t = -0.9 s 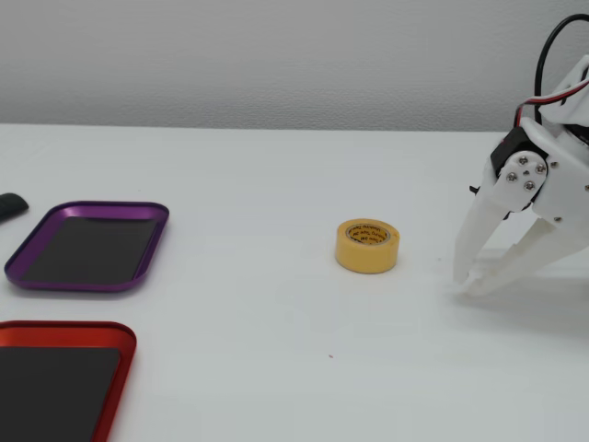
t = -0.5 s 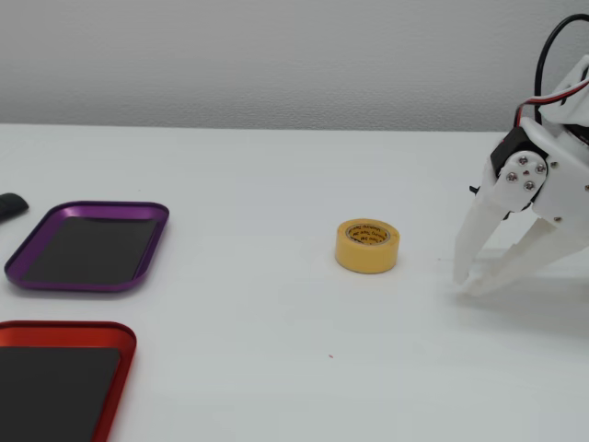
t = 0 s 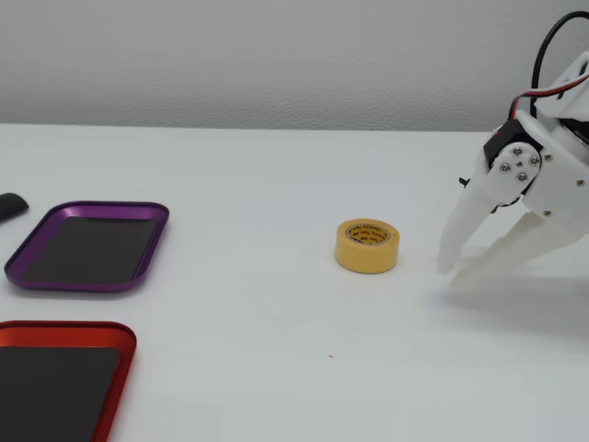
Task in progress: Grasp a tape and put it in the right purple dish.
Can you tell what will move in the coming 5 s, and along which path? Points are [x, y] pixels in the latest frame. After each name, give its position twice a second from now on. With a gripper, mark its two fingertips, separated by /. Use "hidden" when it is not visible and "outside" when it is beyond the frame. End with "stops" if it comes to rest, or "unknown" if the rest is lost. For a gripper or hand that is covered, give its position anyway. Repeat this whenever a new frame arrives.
yellow tape roll: [367, 246] [367, 246] [367, 246] [369, 247] [373, 249] [376, 250] [337, 120] [281, 132] [196, 162] [121, 185] [109, 207]
white robot gripper: [443, 272]/[453, 285] [407, 219]/[430, 240] [395, 223]/[440, 241] [388, 230]/[441, 246] [387, 242]/[426, 256] [387, 253]/[412, 265] [348, 124]/[355, 155] [292, 141]/[292, 176] [208, 170]/[214, 200] [145, 176]/[163, 202] [200, 123]/[237, 149]

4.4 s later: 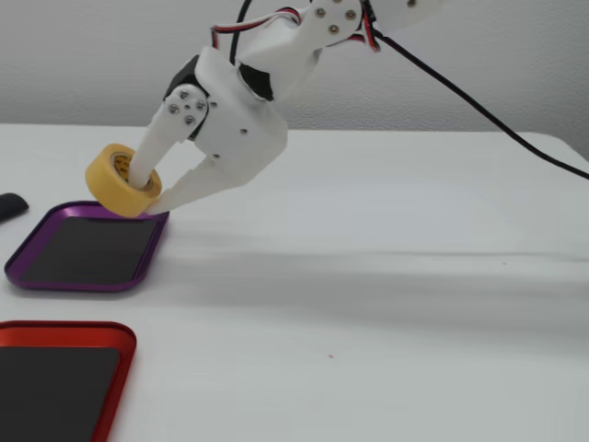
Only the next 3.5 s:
yellow tape roll: [123, 180] [112, 203] [100, 225] [88, 248] stops
white robot gripper: [134, 187]/[148, 213] [189, 134]/[222, 160] [244, 81]/[296, 107] [298, 28]/[370, 53] [339, 130]/[397, 165] [380, 232]/[424, 276] [422, 263]/[449, 291] [464, 295]/[474, 307]

